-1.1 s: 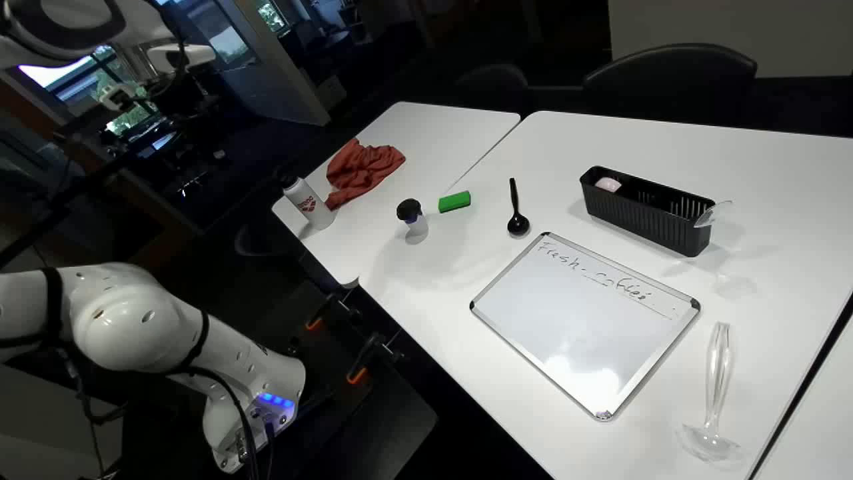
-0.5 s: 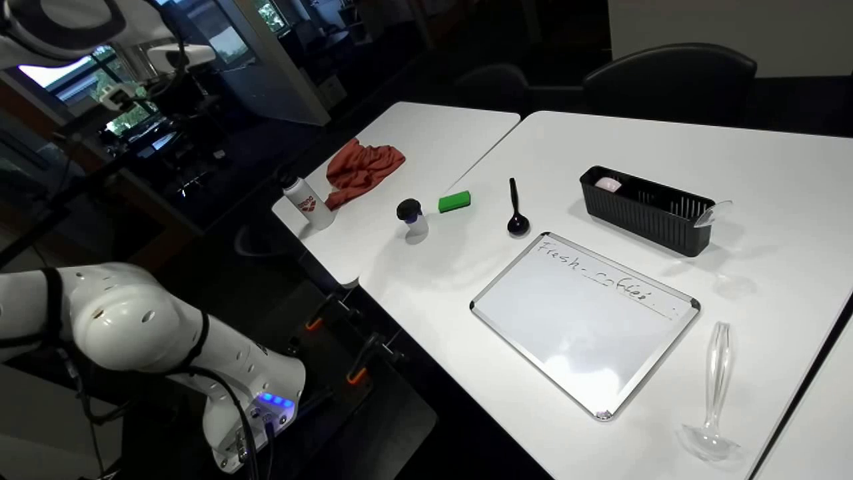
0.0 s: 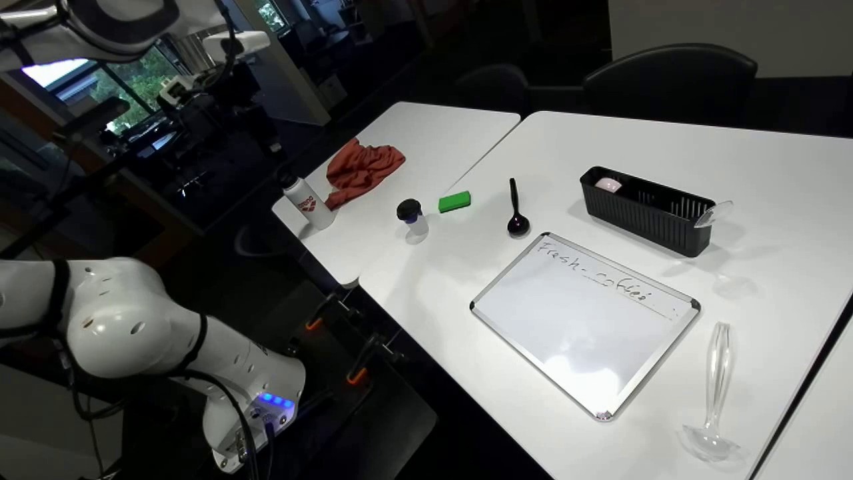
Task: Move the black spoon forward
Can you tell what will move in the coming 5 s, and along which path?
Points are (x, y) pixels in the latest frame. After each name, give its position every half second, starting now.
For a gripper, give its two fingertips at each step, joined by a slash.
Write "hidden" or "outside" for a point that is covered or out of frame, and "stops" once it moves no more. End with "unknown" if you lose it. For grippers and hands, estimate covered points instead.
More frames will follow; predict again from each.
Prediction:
gripper: (284, 161)/(272, 156) (359, 170)/(344, 163) (384, 167)/(362, 164) (482, 181)/(445, 190) (501, 159)/(465, 175) (499, 166)/(464, 179) (506, 174)/(474, 185) (521, 186)/(489, 196) (530, 197)/(500, 208) (534, 198)/(504, 210) (529, 204)/(512, 211)

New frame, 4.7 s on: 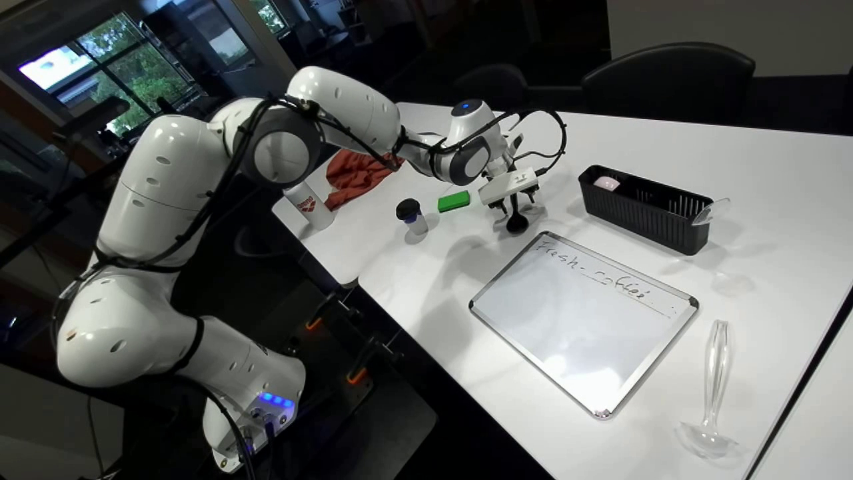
black spoon: (516, 211) (520, 208) (515, 194) (489, 160) (470, 145) (468, 156) (462, 198) (463, 210) (460, 228) (457, 257) (460, 276)
gripper: (532, 201)/(507, 212) (526, 206)/(518, 210) (524, 194)/(520, 196) (499, 151)/(495, 154) (471, 143)/(467, 146) (470, 156)/(467, 160) (463, 195)/(461, 199) (460, 213)/(459, 217) (463, 225)/(463, 228) (459, 257)/(460, 261) (463, 276)/(465, 279)

